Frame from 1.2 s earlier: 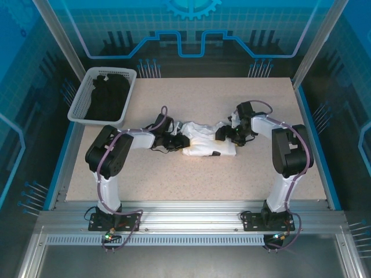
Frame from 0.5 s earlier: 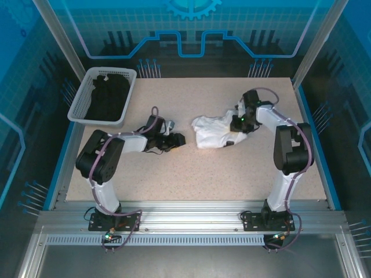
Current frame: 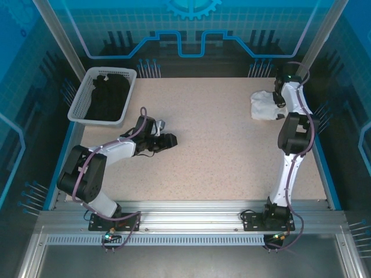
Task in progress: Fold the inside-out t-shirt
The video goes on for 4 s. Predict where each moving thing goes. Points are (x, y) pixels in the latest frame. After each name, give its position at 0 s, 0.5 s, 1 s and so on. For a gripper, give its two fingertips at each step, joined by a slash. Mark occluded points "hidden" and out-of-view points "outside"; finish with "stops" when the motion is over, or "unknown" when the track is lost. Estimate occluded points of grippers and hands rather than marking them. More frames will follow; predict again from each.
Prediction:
white t-shirt: (272, 105) (280, 108) stops
robot's left gripper: (169, 146)/(177, 143) (162, 141)/(172, 138) (117, 134)/(137, 130) (117, 135)/(136, 133) (120, 131)/(139, 130) stops
robot's right gripper: (284, 104)/(289, 103) (276, 105)/(291, 102) (250, 130)/(272, 129) (247, 132)/(268, 132) (242, 131)/(262, 130) stops

